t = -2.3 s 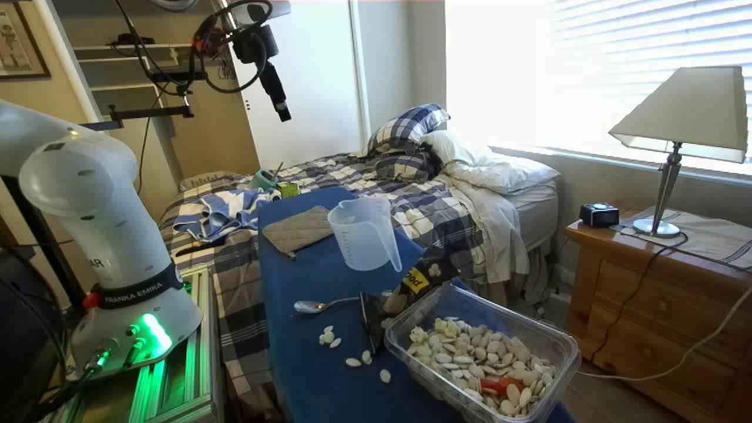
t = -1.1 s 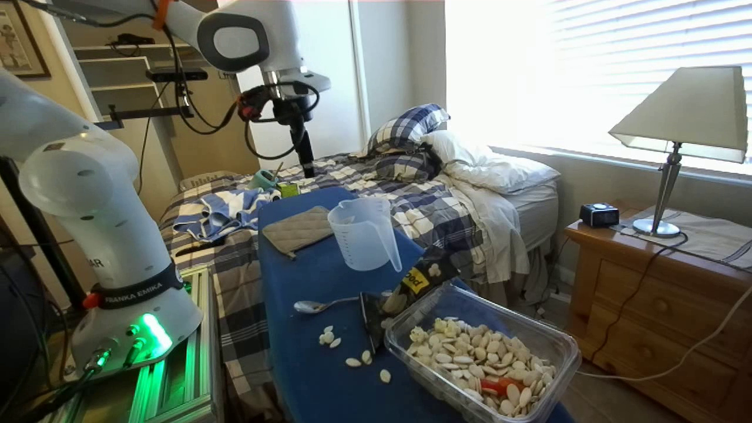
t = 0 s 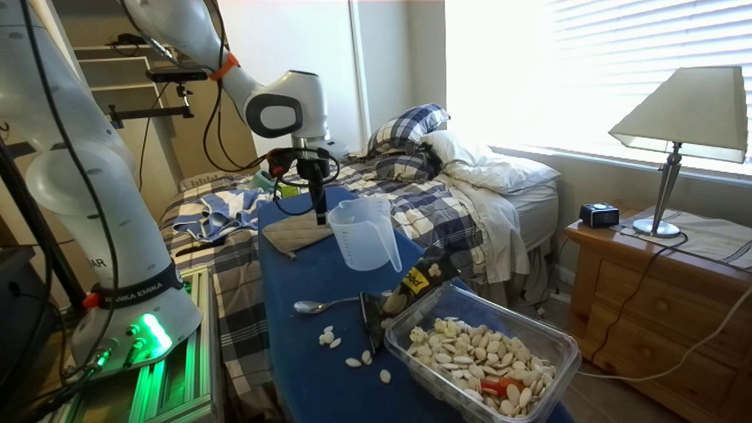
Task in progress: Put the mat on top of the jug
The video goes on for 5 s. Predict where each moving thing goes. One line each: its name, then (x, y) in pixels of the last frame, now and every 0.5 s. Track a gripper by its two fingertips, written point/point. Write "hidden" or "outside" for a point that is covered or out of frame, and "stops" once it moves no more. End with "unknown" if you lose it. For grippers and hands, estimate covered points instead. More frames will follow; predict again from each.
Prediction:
grey quilted mat: (300, 230) (300, 230) (300, 230) (300, 230) (301, 231) (302, 232) (301, 233) (301, 233) (301, 226) (306, 205) (314, 172)
gripper: (321, 223)/(317, 209) (321, 235)/(316, 221) (321, 236)/(318, 230) (319, 233)/(319, 233) (319, 237)/(315, 231) (320, 239)/(310, 228) (319, 242)/(309, 231) (316, 243)/(311, 237) (314, 233)/(313, 231) (311, 204)/(310, 203) (312, 163)/(311, 163)

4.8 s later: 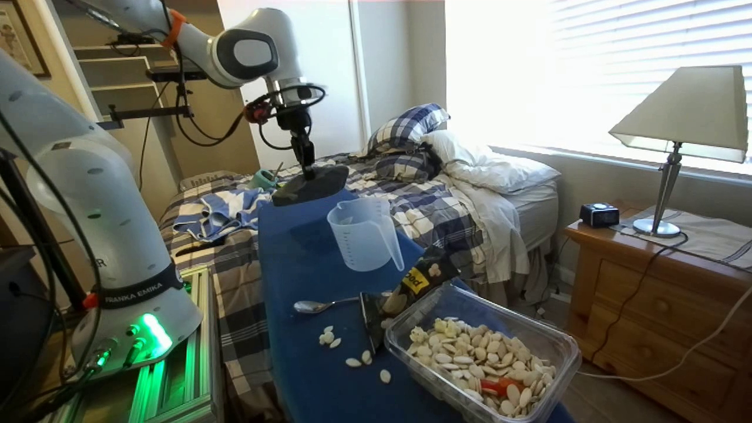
grey quilted mat: (310, 186) (318, 158) (321, 158) (331, 155) (342, 157) (350, 167) (358, 180) (355, 194) (353, 203) stops
gripper: (311, 180)/(310, 179) (313, 150)/(313, 149) (313, 153)/(313, 152) (321, 149)/(322, 148) (327, 153)/(328, 151) (331, 165)/(332, 163) (348, 179)/(349, 177) (347, 195)/(347, 192) (347, 204)/(348, 201) (348, 215)/(351, 208) (346, 220)/(352, 201)

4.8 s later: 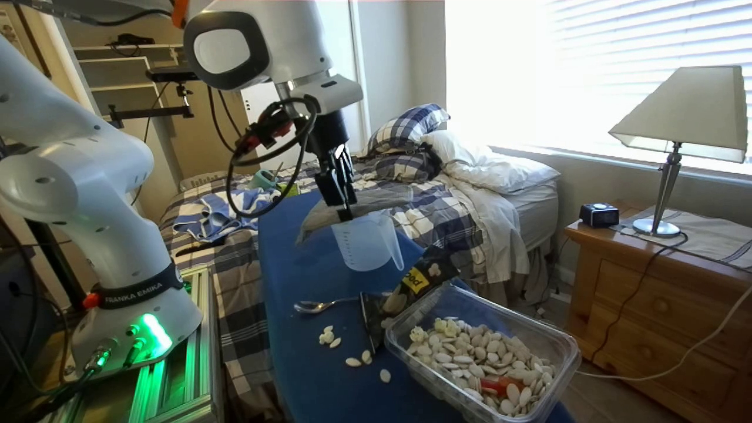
gripper: (347, 219)/(352, 204) (344, 220)/(353, 197) (345, 221)/(356, 197) (358, 222)/(371, 198) (353, 216)/(365, 194) (300, 213)/(318, 196) (287, 217)/(308, 200) (272, 250)/(303, 225) (269, 290)/(306, 258) (293, 317)/(323, 281) (321, 317)/(340, 280)

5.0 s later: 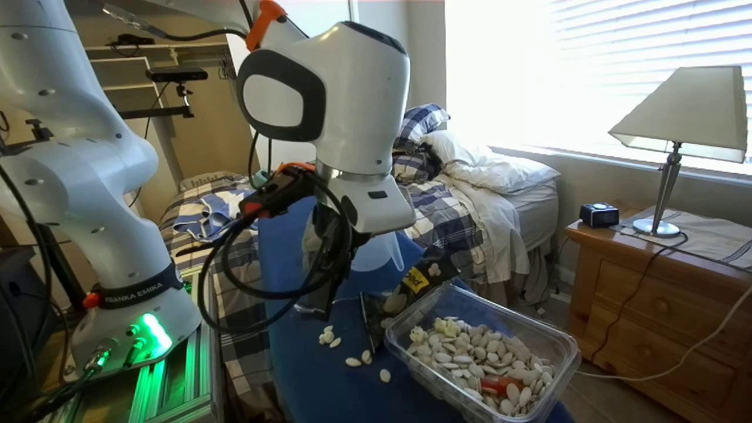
metal spoon: (335, 303) (335, 303) (335, 303) (335, 303) (335, 303) (335, 303) (335, 303) (335, 306) (335, 315) (338, 306) (338, 287)
gripper: (321, 317)/(340, 280) (331, 317)/(346, 281) (332, 318)/(346, 283) (333, 320)/(346, 285) (336, 324)/(348, 290) (337, 327)/(349, 292) (337, 327)/(348, 292) (340, 324)/(346, 304) (345, 315)/(346, 311) (346, 313)/(347, 310) (347, 288)/(347, 285)

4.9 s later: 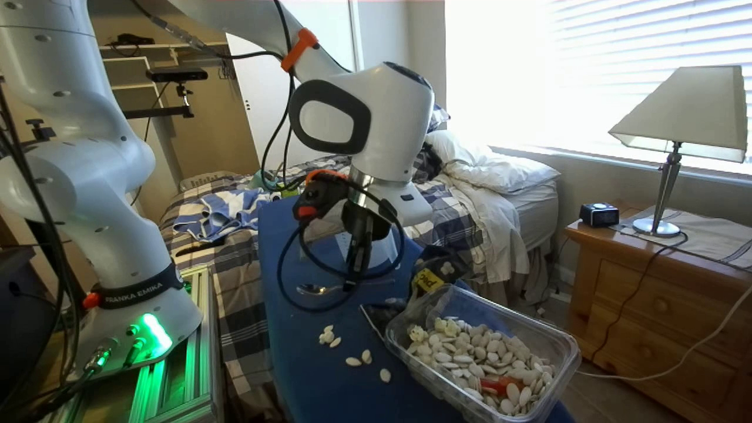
metal spoon: (340, 287) (327, 290) (320, 280) (324, 246) (336, 204) (350, 201) (364, 197) (369, 198) stops
gripper: (348, 291)/(348, 289) (334, 287)/(335, 284) (328, 295)/(329, 293) (333, 247)/(334, 246) (347, 201)/(347, 200) (358, 194)/(358, 193) (373, 197)/(373, 196) (377, 199)/(377, 198) (378, 203)/(377, 199) (381, 206)/(380, 194) (381, 205)/(379, 191)

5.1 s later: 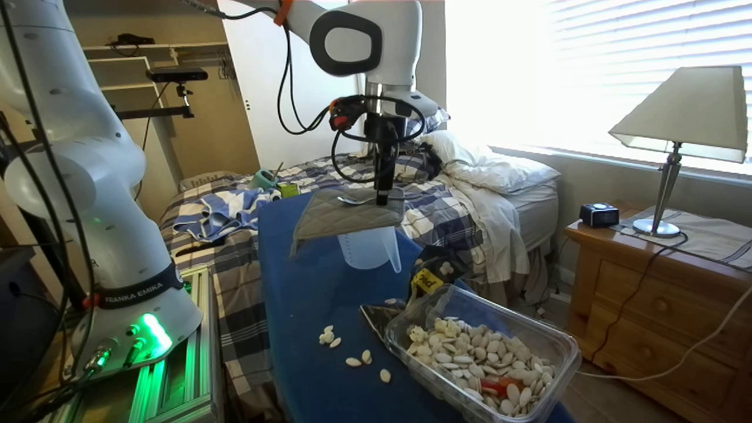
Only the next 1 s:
gripper: (381, 204)/(378, 190) (381, 200)/(377, 184) (383, 180)/(378, 165)

